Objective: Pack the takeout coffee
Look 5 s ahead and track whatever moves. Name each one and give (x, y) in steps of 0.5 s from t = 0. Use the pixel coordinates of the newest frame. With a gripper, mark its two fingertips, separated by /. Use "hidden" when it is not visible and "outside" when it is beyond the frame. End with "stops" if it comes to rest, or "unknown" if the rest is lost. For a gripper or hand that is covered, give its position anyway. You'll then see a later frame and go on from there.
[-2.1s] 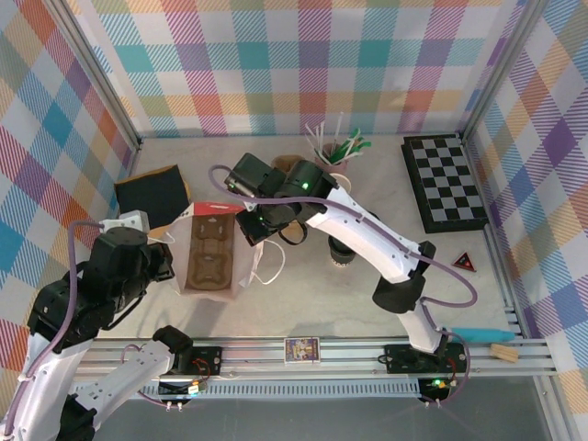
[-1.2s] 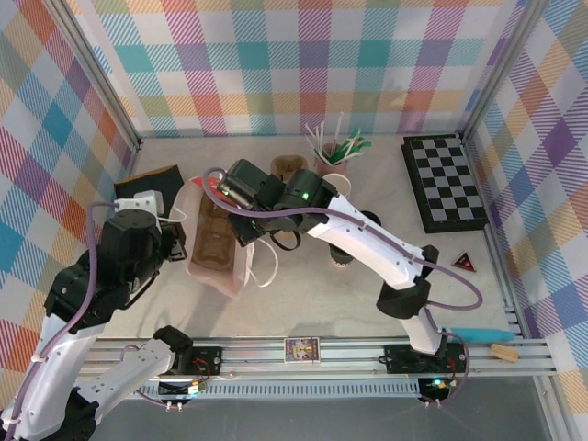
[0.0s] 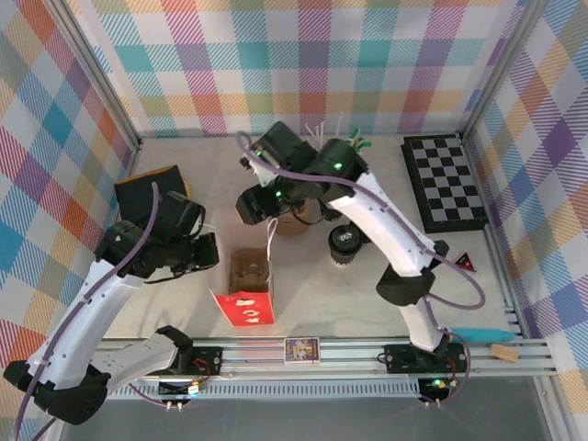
red paper bag: (243, 267) (244, 270) (249, 271) (248, 265) (252, 261) (255, 258) (256, 255) (255, 252) (253, 252) stops
robot's left gripper: (213, 258)/(213, 257) (214, 259)/(215, 259) (216, 258)/(217, 258) (216, 251)/(217, 251) (221, 245)/(222, 245) (224, 244)/(225, 243) (224, 244)/(224, 244) (217, 248)/(217, 247) stops
robot's right gripper: (246, 213)/(266, 203) (225, 208)/(226, 208) (237, 260)/(238, 260) (246, 263)/(246, 263) (249, 266)/(249, 265) (255, 261)/(256, 261) (261, 269)/(262, 269) (268, 281)/(269, 280) (268, 283)/(268, 283) (267, 287)/(268, 286) (256, 273)/(257, 273)

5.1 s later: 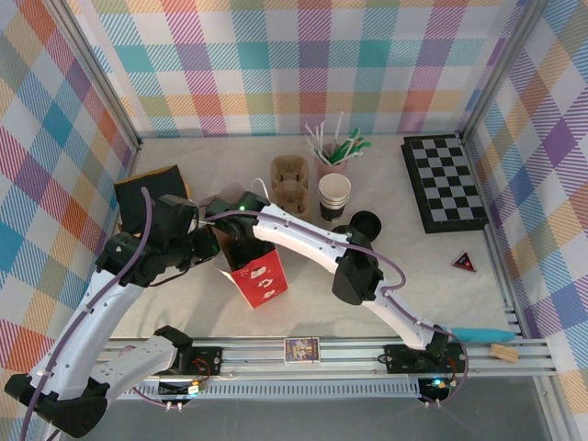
red paper bag: (249, 251) (249, 252) (248, 254) (235, 245) (221, 232) (224, 241) (243, 248) (250, 254) stops
brown cardboard cup carrier: hidden hidden (253, 258) (237, 245) (222, 229) (226, 239) (244, 257) (256, 267) (255, 270) (258, 272) (260, 275)
robot's left gripper: (214, 246)/(214, 245) (214, 244)/(215, 244) (213, 247)/(214, 246) (211, 237)/(211, 237) (192, 237)/(192, 237) (192, 240)/(192, 240) (216, 244)/(217, 244) (224, 246)/(224, 246) (222, 244)/(223, 244) (224, 249)/(225, 249) (226, 249)/(226, 249)
robot's right gripper: (253, 267)/(254, 267) (246, 247)/(250, 246) (220, 208)/(241, 204) (220, 187)/(257, 179) (293, 207)/(331, 200) (303, 216)/(341, 213) (323, 232)/(362, 232) (329, 238)/(366, 237) (322, 237)/(357, 235) stops

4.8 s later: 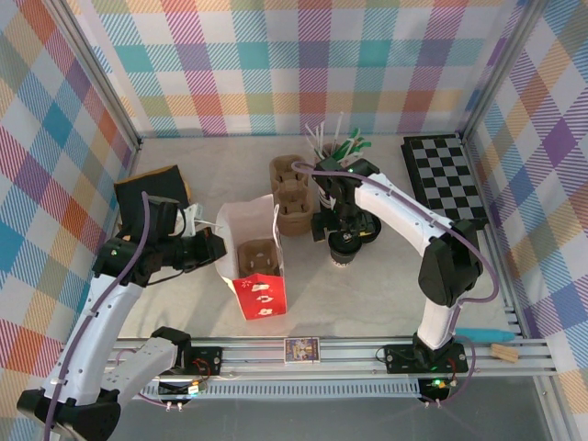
black lidded coffee cup: (344, 246) (345, 246) (343, 247) (342, 247) (341, 247) (340, 247) (341, 247) (340, 240) (337, 230) (334, 221) (308, 196)
robot's right gripper: (324, 238)/(358, 233) (327, 239)/(360, 232) (326, 240)/(360, 233) (327, 248)/(359, 242) (324, 251)/(356, 244) (324, 254)/(356, 248) (327, 254)/(356, 249) (326, 256)/(357, 249) (328, 256)/(355, 249) (320, 236)/(349, 229) (289, 185)/(321, 179)

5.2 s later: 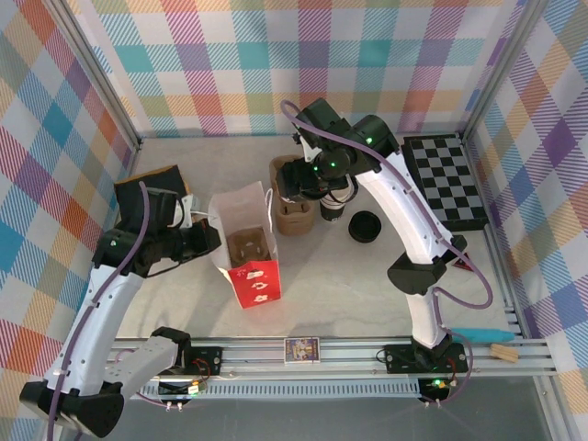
red paper bag: (247, 245) (252, 235) (255, 234) (256, 239) (259, 244) (262, 249) (265, 255) stops
brown cardboard cup carrier: (252, 264) (248, 246) (248, 240) (250, 242) (254, 246) (259, 255) (263, 265) stops
black lidded coffee cup: (296, 185) (270, 172) (258, 185) (256, 214) (254, 231) (254, 230) (254, 229) (255, 230) (258, 233) (260, 238) (260, 241)
robot's left gripper: (219, 240)/(219, 240) (219, 225)/(220, 225) (226, 228)/(226, 228) (231, 232)/(232, 232) (239, 234)/(240, 234) (240, 242)/(241, 242) (239, 244)/(239, 243) (238, 240)/(239, 239) stops
robot's right gripper: (287, 189)/(319, 183) (269, 165)/(300, 162) (241, 198)/(273, 193) (241, 230)/(274, 219) (261, 225)/(293, 210) (240, 221)/(270, 206) (245, 235)/(276, 221) (255, 234)/(287, 222) (255, 237)/(284, 222) (264, 253)/(286, 230) (254, 246)/(268, 217)

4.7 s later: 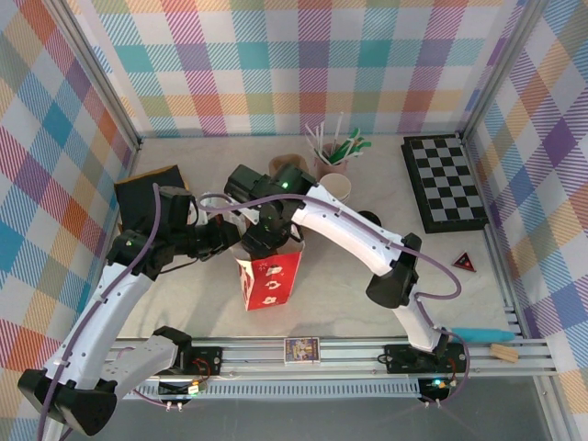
red paper bag: (266, 255) (266, 255) (266, 255) (265, 254) (265, 253) (265, 252) (265, 249) (264, 246) (267, 244) stops
robot's right gripper: (259, 249)/(279, 224) (256, 249)/(267, 218) (257, 257)/(265, 226) (255, 253)/(264, 223) (255, 253)/(268, 226) (257, 248)/(279, 228) (256, 250)/(283, 235) (255, 250)/(283, 237) (254, 235)/(282, 224) (250, 233)/(278, 223) (249, 234)/(276, 224)

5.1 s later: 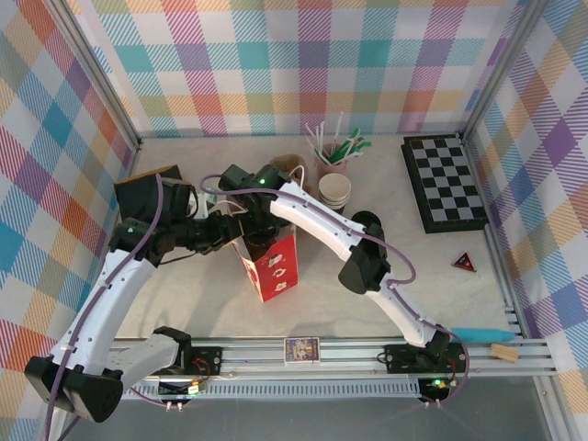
robot's right gripper: (249, 235)/(276, 224) (249, 237)/(275, 226) (249, 239)/(275, 228) (249, 241)/(275, 230) (248, 242)/(274, 231) (247, 246)/(272, 234) stops

